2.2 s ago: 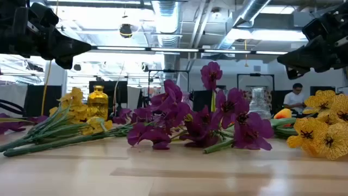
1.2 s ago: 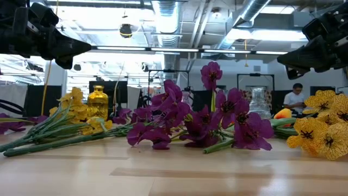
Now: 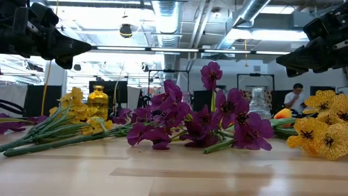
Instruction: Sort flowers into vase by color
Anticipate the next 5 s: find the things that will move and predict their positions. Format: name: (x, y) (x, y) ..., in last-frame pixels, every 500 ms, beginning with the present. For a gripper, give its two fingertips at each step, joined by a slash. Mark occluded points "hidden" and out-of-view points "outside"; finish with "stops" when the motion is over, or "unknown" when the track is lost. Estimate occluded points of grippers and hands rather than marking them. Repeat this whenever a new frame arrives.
robot's right gripper: (278, 62)/(276, 63) (278, 61)/(276, 63) (281, 48)/(271, 59) (283, 46)/(270, 60) (282, 44)/(269, 59) (276, 40)/(268, 54) (282, 29)/(269, 46) (255, 59)/(259, 69) (252, 98)/(262, 102) (249, 117)/(263, 119) (248, 131)/(261, 131)

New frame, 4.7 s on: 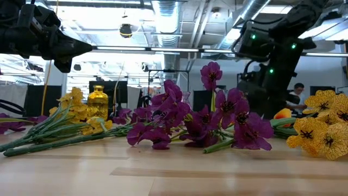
small yellow flower bunch: hidden hidden hidden (239, 96) (241, 64) (242, 31) (244, 7) (249, 16) (255, 25) (255, 34) (247, 48)
orange tulip: (281, 118) (281, 118) (279, 114) (272, 100) (269, 108) (266, 116) (263, 122) stops
robot's right gripper: (250, 125)/(263, 126) (249, 131)/(260, 131) (252, 124)/(253, 124) (243, 92)/(245, 93) (232, 51)/(232, 53) (233, 24)/(233, 25) (242, 2)/(243, 3) (250, 3)/(251, 4) (255, 31)/(256, 31) (254, 43)/(255, 44) (246, 61)/(247, 61)

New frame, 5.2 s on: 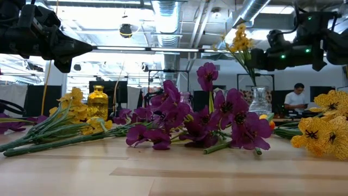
small yellow flower bunch: (243, 53) (243, 53) (244, 57) (245, 64) stops
robot's left gripper: (92, 49)/(92, 49) (92, 49)/(92, 49) (92, 49)/(92, 49) (92, 49)/(92, 49) (93, 51)/(93, 50) (95, 52)/(94, 43) (93, 36)/(92, 26) (93, 36)/(92, 25) (93, 36)/(92, 25) (93, 34)/(91, 23) (92, 24)/(90, 13)
robot's right gripper: (245, 64)/(246, 64) (244, 64)/(247, 64) (244, 64)/(247, 65) (241, 67)/(249, 68) (241, 71)/(249, 72) (243, 73)/(251, 73) (239, 81)/(248, 81) (241, 79)/(249, 79) (251, 79)/(259, 78) (259, 73)/(269, 73) (263, 69)/(272, 70)

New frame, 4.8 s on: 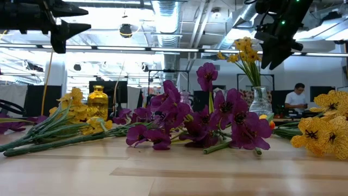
small purple flower bunch: (106, 130) (106, 130) (106, 130) (106, 130) (106, 130) (106, 130) (106, 130) (106, 130) (107, 129) (111, 128) (122, 121)
yellow flower bunch with long green leaves: (55, 121) (55, 121) (55, 121) (55, 121) (55, 121) (55, 121) (55, 121) (55, 121) (54, 121) (49, 120) (47, 120)
robot's left gripper: (92, 27)/(90, 15) (96, 19)/(96, 8) (123, 25)/(126, 13) (144, 54)/(149, 44) (139, 82)/(145, 71) (136, 87)/(142, 77) (122, 103)/(135, 92) (121, 131)/(135, 122) (126, 134)/(141, 126) (130, 134)/(135, 132) (138, 131)/(139, 131)
robot's right gripper: (262, 68)/(271, 69) (262, 68)/(271, 69) (260, 65)/(268, 67) (260, 62)/(266, 65) (260, 62)/(266, 64) (260, 62)/(266, 64) (260, 62)/(266, 64) (261, 62)/(266, 65) (261, 62)/(266, 65) (261, 62)/(266, 65) (266, 49)/(271, 53)

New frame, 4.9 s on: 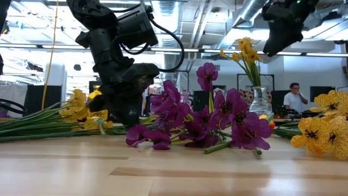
small purple flower bunch: (114, 126) (152, 100) (184, 57) (191, 30) (181, 25) (177, 25) (178, 24) (179, 22) (180, 21) (181, 20) (185, 29)
robot's left gripper: (135, 133)/(135, 132) (166, 100)/(166, 100) (191, 61)/(191, 61) (191, 39)/(191, 38) (181, 32)/(181, 32) (175, 34)/(176, 34) (177, 33)/(177, 33) (179, 31)/(179, 31) (180, 29)/(180, 29) (182, 30)/(182, 29) (185, 38)/(185, 38)
robot's right gripper: (265, 52)/(270, 56) (270, 43)/(275, 48) stops

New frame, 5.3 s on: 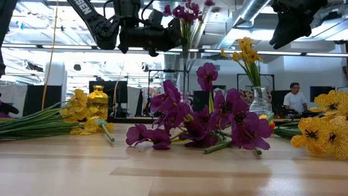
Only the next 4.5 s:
small purple flower bunch: (188, 34) (189, 39) (191, 46) (196, 57) (198, 55) stops
robot's left gripper: (186, 42)/(186, 42) (186, 46)/(187, 45) (186, 51)/(188, 50) (185, 52)/(189, 49) (182, 54)/(189, 50) (167, 49)/(173, 45) (145, 42)/(149, 35) (117, 52)/(121, 38) (72, 57)/(81, 38) (41, 92)/(54, 82)

